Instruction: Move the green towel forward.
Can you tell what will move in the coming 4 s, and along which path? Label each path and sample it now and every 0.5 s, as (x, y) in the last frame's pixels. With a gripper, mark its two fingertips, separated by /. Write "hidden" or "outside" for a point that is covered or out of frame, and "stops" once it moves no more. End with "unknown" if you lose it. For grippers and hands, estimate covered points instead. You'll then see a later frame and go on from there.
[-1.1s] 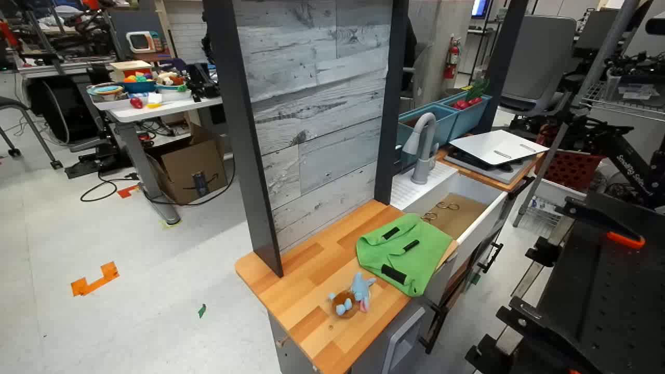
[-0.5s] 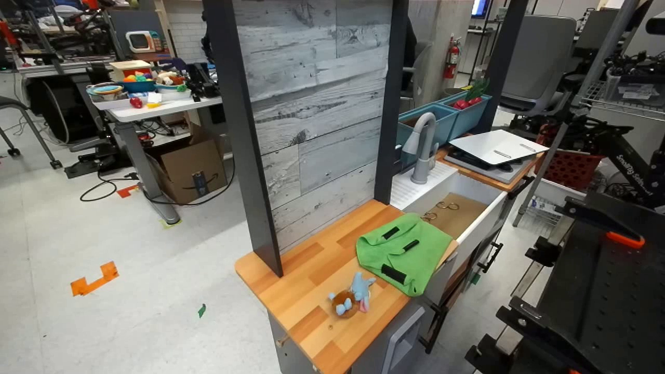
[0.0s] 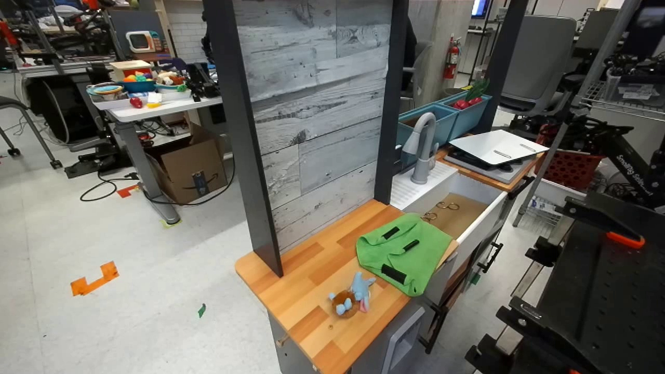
green towel: (403, 252) (403, 252) (403, 252) (403, 252) (400, 251) (385, 245) (364, 247) (343, 256) (334, 262)
blue and brown plush toy: (351, 296) (351, 296) (351, 296) (351, 296) (351, 296) (350, 297) (343, 307) (332, 324) (327, 332)
gripper: (638, 56)/(632, 57) (525, 142)/(499, 157) (468, 204)/(439, 223) (443, 235)/(414, 254) (420, 238)/(392, 254) (402, 233)/(372, 246) (380, 241)/(349, 255) (352, 254)/(319, 270) (348, 246)/(315, 262)

